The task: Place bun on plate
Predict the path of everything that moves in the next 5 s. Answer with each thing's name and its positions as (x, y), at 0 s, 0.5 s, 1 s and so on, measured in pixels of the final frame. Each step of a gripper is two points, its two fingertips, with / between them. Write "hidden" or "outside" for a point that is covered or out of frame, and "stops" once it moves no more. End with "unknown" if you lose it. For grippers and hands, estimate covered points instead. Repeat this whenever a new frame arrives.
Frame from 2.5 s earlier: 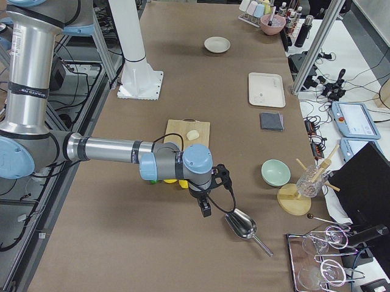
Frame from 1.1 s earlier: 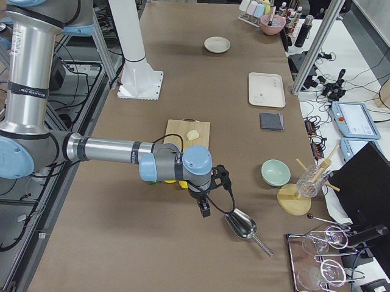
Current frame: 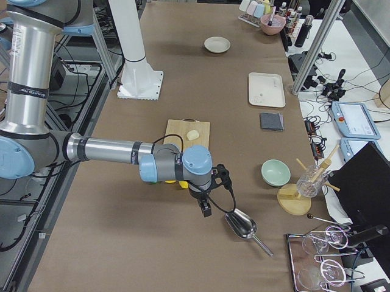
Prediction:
round cream plate: (217, 44) (217, 44) (217, 44) (217, 44) (217, 44) (217, 44) (217, 44) (217, 45) (219, 46) (220, 47) (217, 60)
robot's left gripper: outside outside outside (218, 5)/(218, 10) (219, 20)/(218, 25) (219, 29)/(218, 34) (218, 33)/(217, 37) (218, 35)/(218, 40) (218, 39)/(218, 39) (219, 37)/(219, 38) (214, 47)/(214, 47)
robot's right gripper: (197, 192)/(205, 212) (197, 192)/(205, 212) (197, 192)/(205, 212) (198, 190)/(206, 210) (197, 188)/(205, 209) (197, 189)/(205, 209) (197, 189)/(204, 210) (197, 189)/(204, 210) (196, 190)/(204, 210) (201, 181)/(207, 202) (210, 146)/(214, 163)

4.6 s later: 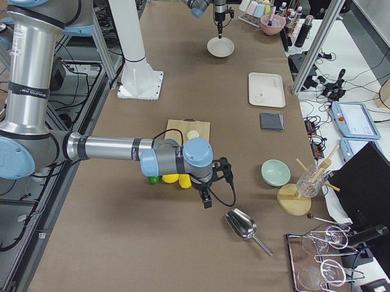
round cream plate: (221, 47) (217, 62) (213, 73) (211, 78) (209, 82) (208, 83) (208, 84) stops
pale steamed bun: (193, 135) (193, 135) (193, 135) (193, 135) (193, 135) (193, 135) (193, 135) (193, 135) (193, 134) (197, 121) (201, 99)
robot's left gripper: (219, 37)/(219, 38) (213, 50)/(213, 50) (208, 66)/(208, 66) (206, 71)/(206, 71) (205, 72)/(205, 72) (204, 73)/(204, 73) (203, 73)/(204, 74) (203, 71)/(205, 74) (204, 70)/(206, 74) (207, 62)/(208, 65) (213, 46)/(214, 50)
robot's right gripper: (202, 178)/(208, 198) (210, 141)/(214, 159) (200, 120)/(205, 135) (190, 121)/(195, 134) (189, 126)/(194, 138) (189, 129)/(195, 141) (190, 131)/(195, 142) (190, 133)/(194, 142) (191, 136)/(193, 139) (198, 115)/(198, 116) (203, 84)/(203, 85)

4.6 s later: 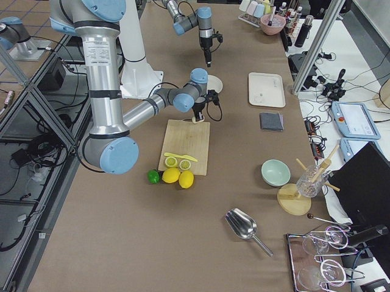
pale steamed bun: (198, 119) (201, 96) (204, 82) (205, 85) stops
robot's left gripper: (208, 60)/(209, 63) (214, 45)/(214, 49) (214, 42)/(214, 46) (215, 42)/(215, 46) (215, 43)/(215, 47) (217, 41)/(217, 45) (223, 29)/(221, 34) (219, 12)/(216, 17) (212, 2)/(210, 7) outside/(210, 3) outside/(210, 3)
robot's right gripper: (199, 110)/(199, 112) (202, 82)/(202, 84) (203, 82)/(203, 83) (204, 85)/(204, 87) (205, 83)/(204, 89) (212, 82)/(211, 93) (225, 103)/(227, 116) (230, 145)/(237, 161) (226, 176)/(235, 195) (216, 188)/(223, 208) (211, 190)/(218, 210)

